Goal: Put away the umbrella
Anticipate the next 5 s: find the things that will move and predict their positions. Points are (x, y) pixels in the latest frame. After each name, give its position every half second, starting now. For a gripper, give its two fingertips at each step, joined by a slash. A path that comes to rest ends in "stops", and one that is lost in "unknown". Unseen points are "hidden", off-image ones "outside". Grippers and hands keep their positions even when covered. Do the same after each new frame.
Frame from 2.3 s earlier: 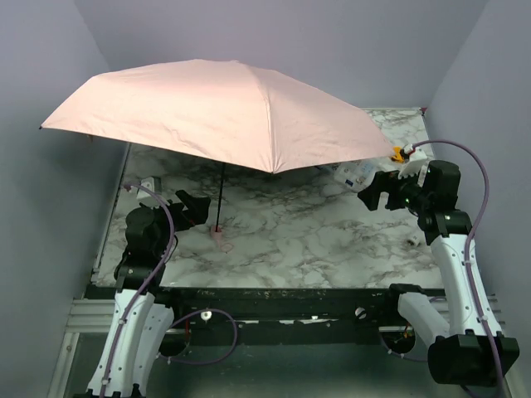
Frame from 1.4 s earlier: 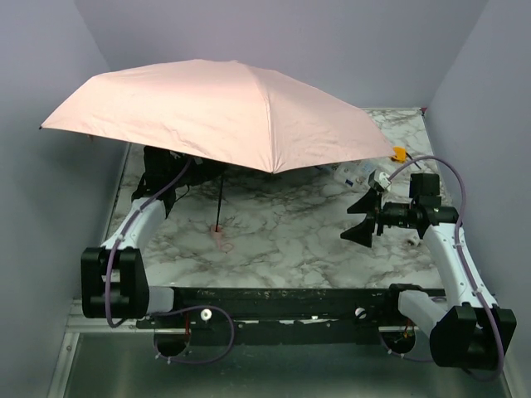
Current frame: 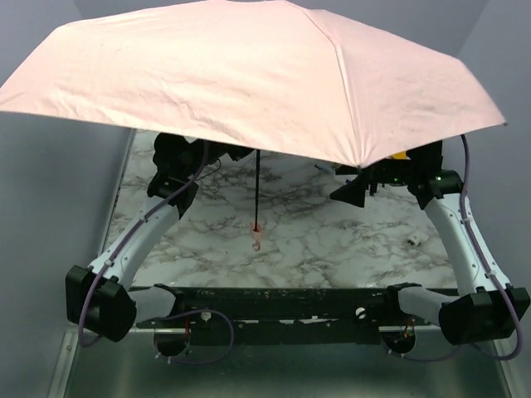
pink umbrella: (247, 85) (255, 70) (269, 65) (275, 65) (265, 69) (250, 84) (278, 107) (305, 129) (307, 147) (308, 164) (313, 192)
robot's left gripper: (267, 129)/(267, 129) (293, 120)/(293, 120) (307, 120)/(308, 120) (303, 124)/(304, 124) (294, 118)/(305, 120) (291, 107)/(294, 108) (302, 124)/(302, 124) (301, 133)/(302, 133) (280, 125)/(289, 133) (296, 134)/(301, 137) (302, 139)/(303, 139)
robot's right gripper: (330, 195)/(335, 172) (294, 169)/(298, 158) (291, 167)/(291, 165) (291, 179)/(290, 176) (295, 183)/(294, 182) (298, 191)/(297, 190) (297, 174)/(296, 161) (286, 167)/(286, 166) (292, 184)/(292, 182) (295, 190)/(295, 188) (297, 195)/(295, 187)

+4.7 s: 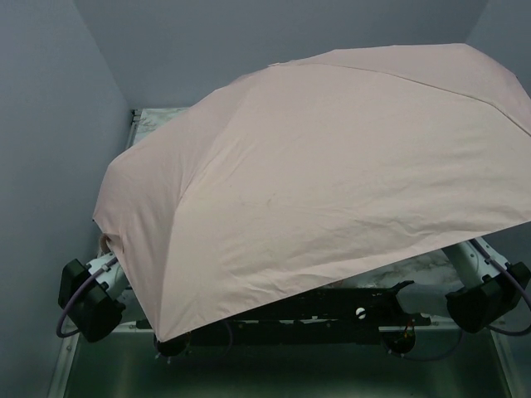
pink umbrella: (309, 172) (316, 209) (321, 218) (322, 208) (319, 197) (316, 187) (308, 176) (305, 171) (307, 168) stops
robot's left gripper: (302, 138)/(302, 138) (303, 145)/(303, 146) (306, 148)/(306, 149) (308, 146)/(308, 147) (306, 143)/(306, 144) (299, 132)/(304, 139) (277, 108)/(284, 110) (275, 96)/(280, 93) (283, 91)/(286, 89) (285, 92)/(288, 89) (286, 97)/(289, 95)
robot's right gripper: (296, 191)/(295, 189) (300, 199)/(294, 186) (299, 196)/(293, 190) (297, 191)/(296, 190) (295, 189)/(293, 187) (291, 186)/(290, 184) (289, 184)/(289, 182) stops

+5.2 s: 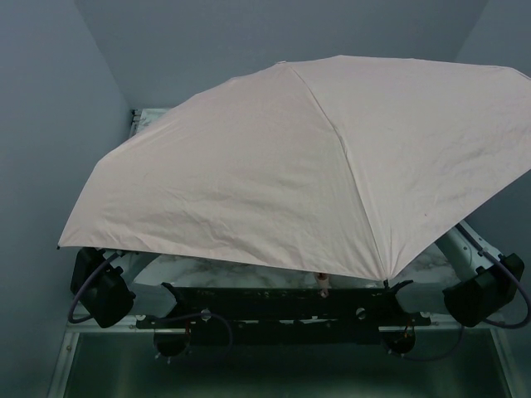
pink umbrella: (304, 166) (294, 153) (284, 140) (282, 137) (277, 127) (254, 111) (246, 129) (258, 151) (247, 149) (264, 143) (281, 136)
robot's left gripper: (286, 97)/(289, 95) (288, 96)/(289, 96) (287, 119)/(287, 119) (299, 156)/(300, 156) (273, 124)/(274, 123) (272, 103)/(273, 102) (293, 149)/(293, 148) (298, 158)/(299, 157) (286, 152)/(287, 151) (297, 157)/(298, 156) (301, 187)/(309, 191)
robot's right gripper: (289, 182)/(288, 180) (289, 179)/(289, 178) (291, 173)/(291, 172) (290, 172)/(291, 171) (297, 190)/(300, 178) (297, 184)/(297, 183) (286, 170)/(286, 169) (292, 178)/(295, 171) (294, 183)/(297, 177) (292, 173)/(292, 172) (320, 156)/(321, 155)

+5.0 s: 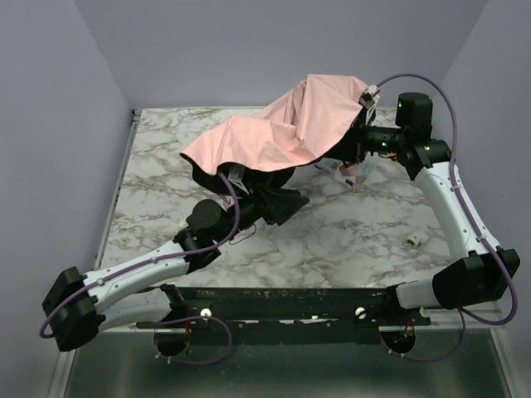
pink umbrella: (282, 136) (294, 150) (305, 170) (311, 175) (314, 153) (314, 149) (316, 146) (317, 136) (319, 133) (323, 129) (328, 130)
robot's left gripper: (299, 191)/(307, 196) (261, 242)/(265, 271) (230, 214)/(239, 259) (258, 202)/(267, 231) (254, 217)/(262, 249) (260, 220)/(263, 250) (257, 233)/(259, 265) (263, 236)/(265, 257) (267, 241)/(268, 258) (268, 244)/(268, 257) (263, 242)/(263, 242)
robot's right gripper: (322, 153)/(322, 152) (326, 133)/(327, 132) (335, 166)/(335, 164) (338, 182)/(338, 179) (344, 133)/(344, 130) (346, 133)/(346, 130) (348, 129)/(348, 126) (351, 120)/(352, 117) (355, 120)/(356, 117) (357, 119)/(358, 116) (365, 116)/(366, 113)

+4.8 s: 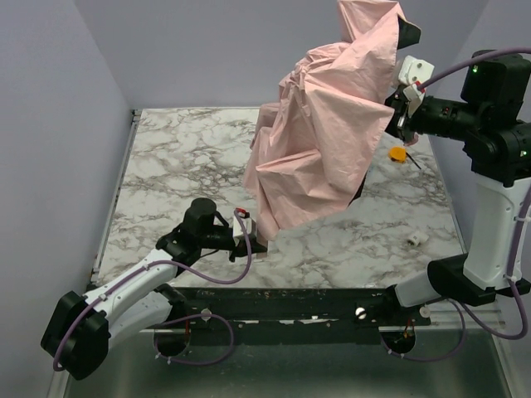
pink umbrella: (325, 126) (329, 139) (320, 166) (308, 169) (302, 169) (305, 189) (303, 195) (302, 201) (302, 201) (305, 191) (311, 165)
robot's left gripper: (268, 249)/(268, 249) (256, 222)/(256, 222) (252, 203)/(252, 203) (251, 203)/(251, 204) (242, 195)/(242, 195) (240, 195)/(240, 195) (244, 185)/(244, 185) (249, 179)/(249, 179) (253, 182)/(253, 183) (245, 182)/(245, 182) (244, 184)/(244, 184)
robot's right gripper: (362, 115)/(363, 112) (363, 130)/(364, 126) (347, 163)/(347, 160) (336, 161)/(336, 158) (331, 158)/(332, 155) (334, 184)/(333, 181) (327, 199)/(327, 197) (325, 209)/(324, 206) (319, 210)/(318, 208) (330, 178)/(329, 175) (339, 151)/(339, 147)

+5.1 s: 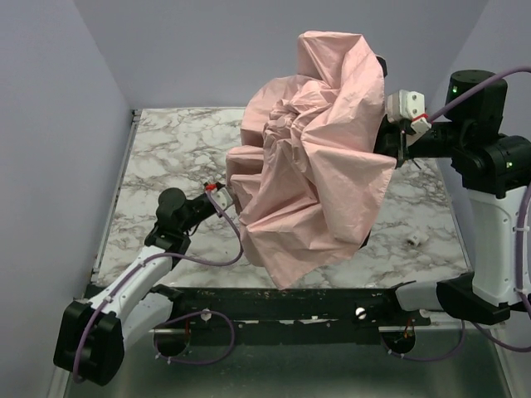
pink umbrella: (312, 159) (313, 146) (311, 136) (309, 143) (306, 157) (297, 147) (295, 147) (295, 148) (296, 149) (297, 150) (299, 147)
robot's left gripper: (243, 183)/(243, 183) (240, 176)/(251, 195) (231, 206)/(245, 209) (237, 230)/(239, 209) (236, 245)/(237, 221) (239, 252)/(239, 226) (244, 267)/(244, 239) (248, 266)/(249, 245) (253, 258)/(254, 253) (255, 250)/(255, 250) (238, 224)/(238, 224)
robot's right gripper: (340, 152)/(340, 149) (346, 135)/(347, 132) (343, 122)/(344, 119) (341, 134)/(341, 131) (333, 144)/(333, 141) (320, 132)/(320, 129) (319, 131)/(319, 128) (320, 133)/(319, 130) (319, 134)/(319, 131) (320, 136)/(320, 133) (325, 134)/(325, 131)

